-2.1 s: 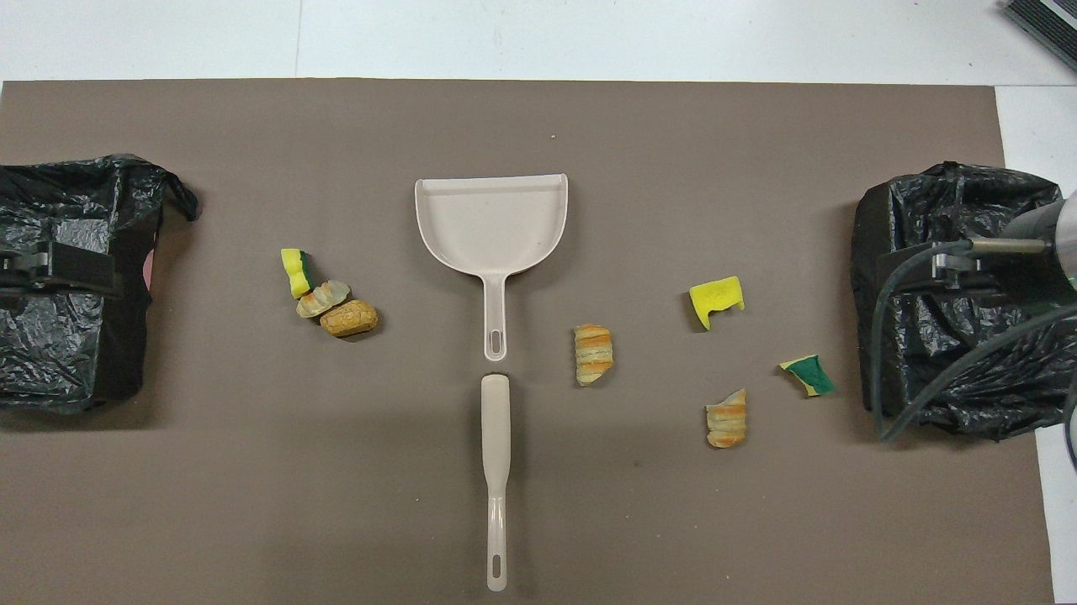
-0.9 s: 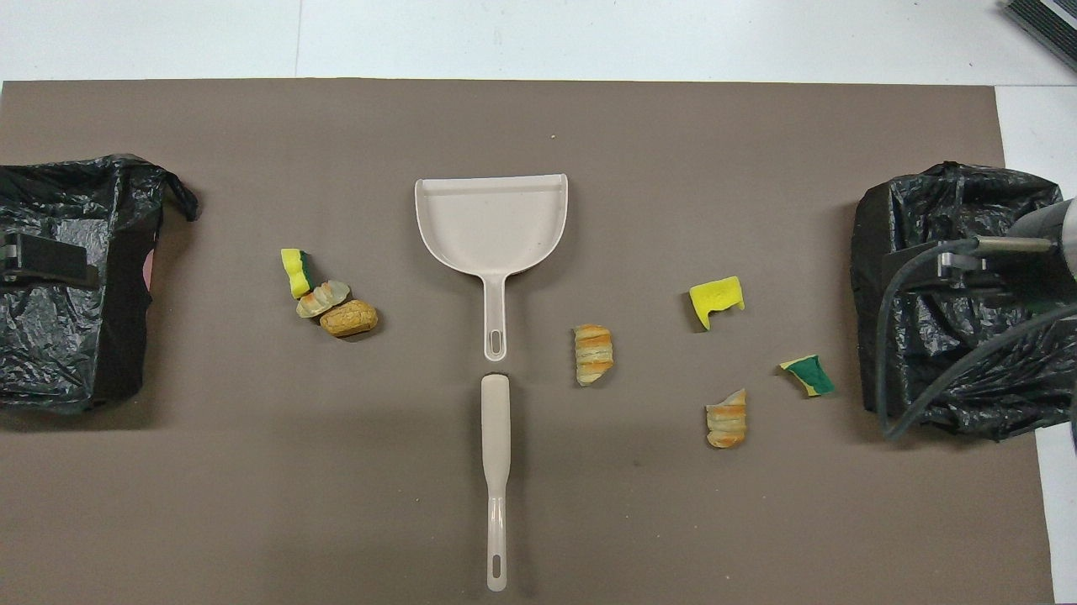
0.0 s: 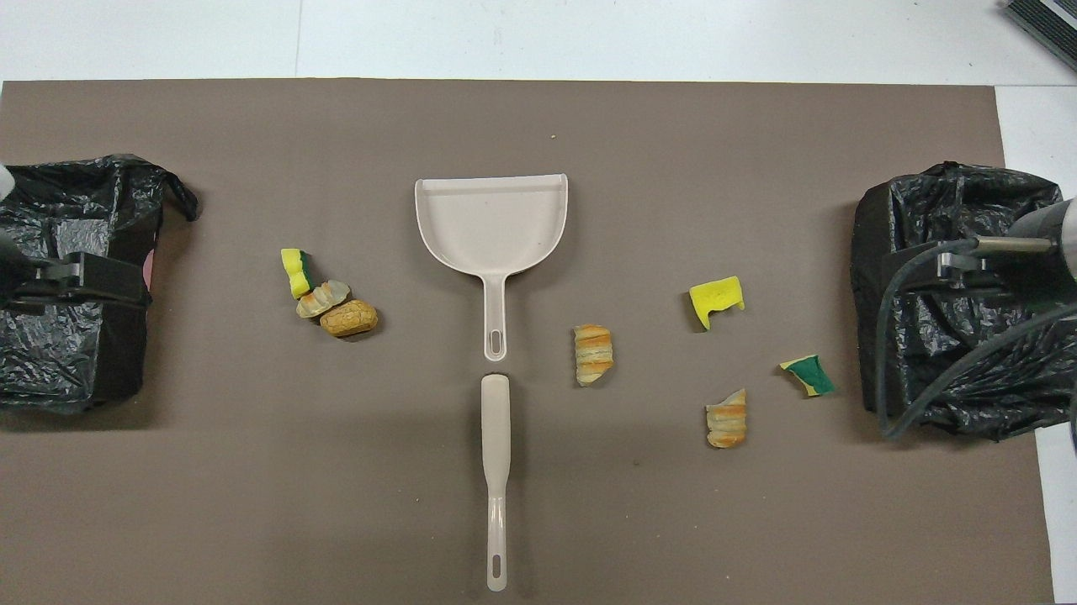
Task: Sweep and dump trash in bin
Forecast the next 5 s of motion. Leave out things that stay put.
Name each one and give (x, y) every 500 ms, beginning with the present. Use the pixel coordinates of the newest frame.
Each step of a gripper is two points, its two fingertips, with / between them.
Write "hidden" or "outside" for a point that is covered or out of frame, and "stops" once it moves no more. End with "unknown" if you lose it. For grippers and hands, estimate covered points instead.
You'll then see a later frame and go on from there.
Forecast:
beige hand brush: (495, 481) (495, 481) (495, 481) (495, 481) (495, 481) (496, 481) (443, 469) (341, 431) (265, 372) (212, 327) (212, 321)
robot's left gripper: (135, 295)/(38, 303) (252, 364)/(163, 362) (407, 431)/(328, 426) (524, 498)/(457, 494) (534, 514)/(470, 510) (506, 512)/(488, 511) (456, 501)/(438, 499) (336, 477)/(316, 475) (244, 408)/(223, 407) (213, 362)/(193, 361) (221, 357)/(202, 356)
robot's right gripper: (984, 292)/(886, 283) (984, 292)/(886, 283) (983, 292)/(884, 283) (947, 256)/(855, 249) (815, 220)/(735, 212) (690, 214)/(619, 209) (619, 235)/(553, 233) (562, 265)/(506, 267) (526, 284)/(478, 289) (509, 293)/(473, 298) (502, 296)/(479, 299)

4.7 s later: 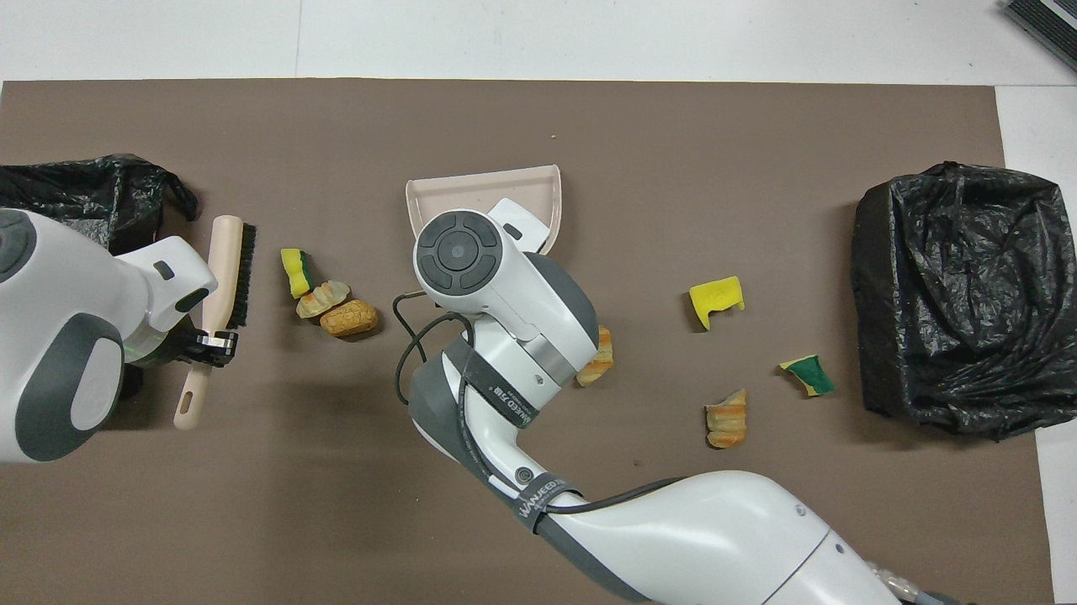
beige dustpan: (488, 242) (490, 245) (490, 245) (490, 245) (490, 245) (484, 241) (479, 240) (482, 257) (486, 269) (490, 277) (495, 277)
beige hand brush: (212, 321) (212, 321) (207, 321) (212, 321) (212, 321) (211, 315) (217, 320) (240, 334) (290, 339) (347, 341) (393, 346)
yellow and green sponge piece: (296, 271) (296, 271) (296, 271) (296, 271) (296, 271) (296, 271) (296, 271) (296, 271) (328, 269) (369, 267) (444, 276)
pale bread piece: (321, 297) (321, 297) (321, 297) (321, 297) (321, 297) (321, 297) (321, 297) (321, 297) (351, 297) (389, 296) (444, 305)
golden brown bread piece: (348, 318) (348, 318) (348, 318) (348, 318) (348, 318) (348, 318) (348, 318) (348, 318) (366, 325) (389, 334) (429, 327)
robot's left gripper: (219, 357)/(200, 356) (220, 357)/(200, 356) (216, 357)/(197, 356) (221, 356)/(201, 356) (221, 356)/(202, 356) (223, 350)/(204, 351) (228, 354)/(209, 356) (256, 367)/(237, 368) (300, 368)/(282, 370) (367, 373)/(350, 375) (441, 386)/(424, 386)
robot's right gripper: (499, 294)/(482, 297) (512, 294)/(470, 300) (519, 283)/(476, 291) (533, 288)/(489, 305) (534, 303)/(495, 322) (520, 303)/(502, 312) (532, 290)/(516, 303) (547, 279)/(537, 297) (554, 278)/(551, 298) (567, 268)/(566, 289) (569, 268)/(569, 288)

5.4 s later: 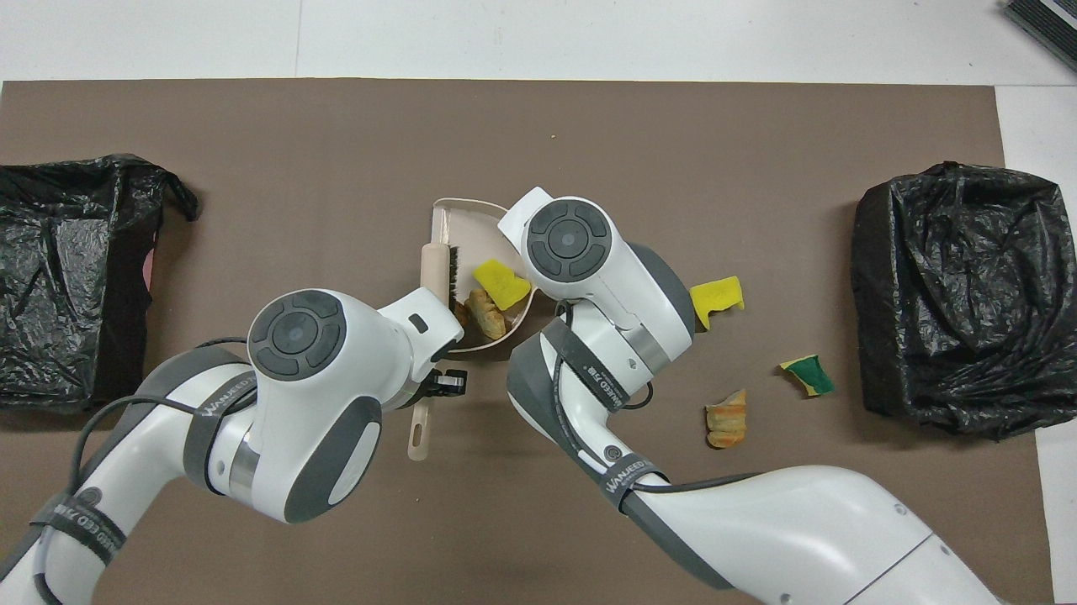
beige dustpan: (500, 277) (506, 276) (514, 273) (531, 257) (595, 229) (708, 207) (868, 214) (1021, 252) (1060, 271) (1034, 263) (1050, 259)
beige hand brush: (429, 350) (387, 362) (366, 387) (420, 450) (469, 488) (479, 502) (481, 497) stops
yellow and green sponge piece: (501, 282) (508, 279) (516, 273) (531, 259) (597, 234) (709, 214) (869, 221) (1025, 255) (1068, 272) (1019, 265) (1032, 263)
pale bread piece: (486, 313) (494, 311) (502, 307) (519, 294) (585, 272) (697, 254) (858, 263) (1018, 300) (1060, 317) (985, 304) (966, 306)
golden brown bread piece: (459, 321) (460, 322) (463, 320) (477, 308) (539, 285) (647, 265) (807, 272) (969, 313) (1012, 331) (945, 310) (923, 302)
robot's left gripper: (440, 385)/(422, 384) (398, 411)/(380, 411) (371, 411)/(352, 414) (438, 485)/(419, 487) (488, 524)/(470, 526) (494, 532)/(476, 534) (497, 525)/(480, 526) (509, 514)/(462, 519) (465, 441)/(402, 456) (366, 388)/(299, 397) (261, 346)/(186, 348)
robot's right gripper: (572, 266)/(571, 287) (574, 265)/(574, 285) (587, 257)/(588, 278) (608, 239)/(609, 260) (674, 217)/(675, 239) (810, 189)/(809, 213) (977, 199)/(975, 225) outside outside outside outside

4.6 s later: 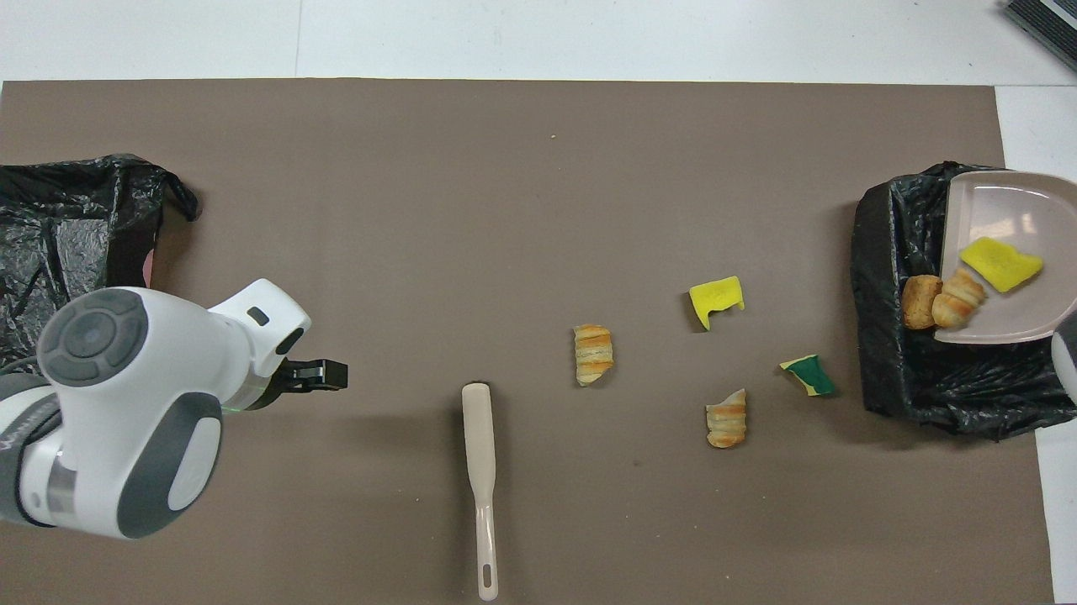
beige dustpan: (1028, 261) (1059, 259) (1052, 250) (1048, 243) (1068, 239) (1022, 215) (916, 176) (776, 135) (675, 125) (537, 180) (486, 212)
yellow and green sponge piece: (1001, 262) (1045, 264) (1017, 272) (997, 277) (1008, 277) (1010, 277) hidden hidden (1010, 277) stops
pale bread piece: (958, 299) (969, 309) (975, 314) (979, 318) (981, 318) (981, 318) hidden hidden (981, 318) stops
robot's left gripper: (333, 379)/(264, 385) (231, 332)/(152, 336) (171, 323)/(78, 328) (117, 321)/(19, 330) stops
robot's right gripper: outside outside outside outside outside outside (948, 186)/(928, 210) (771, 188)/(747, 200) (644, 212)/(621, 216) (531, 253)/(510, 255) (488, 283)/(468, 284)

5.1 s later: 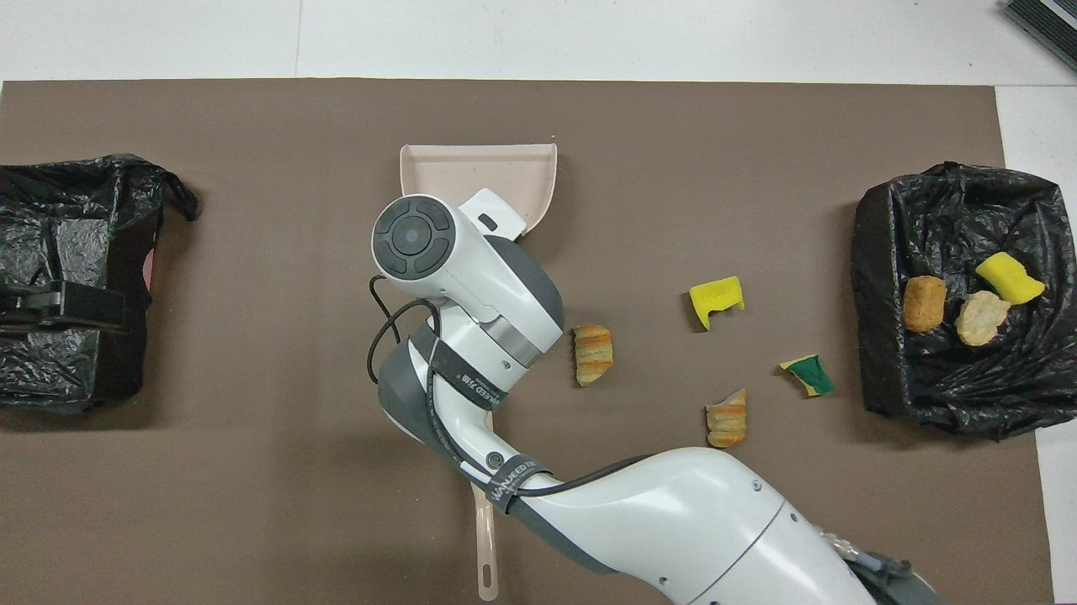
robot's left gripper: (120, 320)/(22, 329) (120, 320)/(22, 329) (120, 320)/(22, 329) (120, 321)/(22, 329) (128, 318)/(30, 325) (224, 260)/(135, 259) (355, 226)/(281, 228) (470, 240)/(404, 240) (492, 276)/(429, 273) (507, 304)/(446, 298) (491, 309)/(468, 306)
robot's right gripper: (486, 285)/(465, 286) (485, 288)/(464, 289) (489, 286)/(469, 287) (490, 286)/(467, 286) (495, 270)/(452, 270) (497, 307)/(442, 306) (496, 428)/(441, 430) (505, 535)/(451, 539) (507, 564)/(457, 569) (506, 556)/(474, 557) (498, 556)/(480, 556)

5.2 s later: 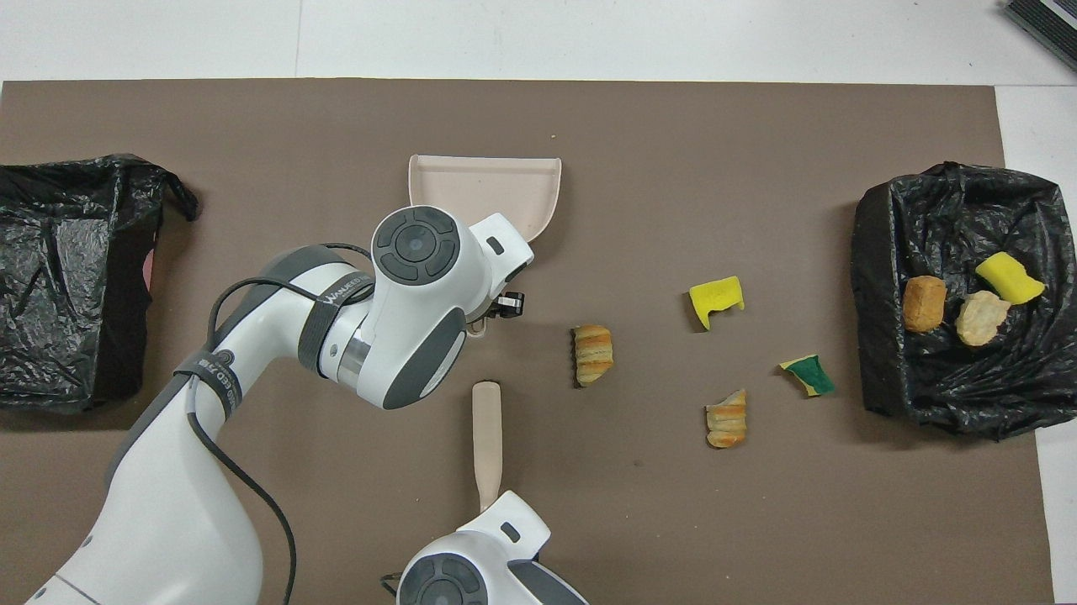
beige dustpan: (483, 227) (461, 234) (434, 274) (432, 303) (431, 325) (431, 326) (434, 328) (443, 333) (470, 346) (486, 352) (486, 355)
beige hand brush: (488, 489) (589, 475) (670, 469) (740, 444) (812, 412) (824, 414) (847, 421) (815, 423) (725, 395) (660, 368) (634, 371)
notched yellow sponge piece: (715, 299) (715, 299) (715, 299) (715, 299) (715, 299) (715, 299) (715, 299) (715, 299) (700, 280) (677, 260) (671, 261)
green sponge piece: (808, 375) (808, 375) (808, 375) (808, 375) (808, 375) (808, 375) (807, 375) (783, 374) (688, 344) (623, 310) (608, 308)
robot's left gripper: (480, 309)/(459, 306) (380, 296)/(363, 282) (326, 329)/(318, 307) (325, 361)/(320, 339) (320, 367)/(315, 344) (323, 367)/(318, 344) (325, 365)/(320, 343) (353, 379)/(348, 357) (374, 401)/(368, 380) (391, 402)/(386, 381) (393, 404)/(385, 383)
robot's right gripper: (508, 553)/(489, 551) (583, 544)/(564, 539) (679, 526)/(660, 519) (780, 482)/(759, 478) (839, 472)/(818, 471) (869, 475)/(848, 474) (865, 490)/(845, 490) (777, 488)/(758, 488) (689, 449)/(671, 446) (632, 430)/(613, 427) (591, 466)/(572, 464)

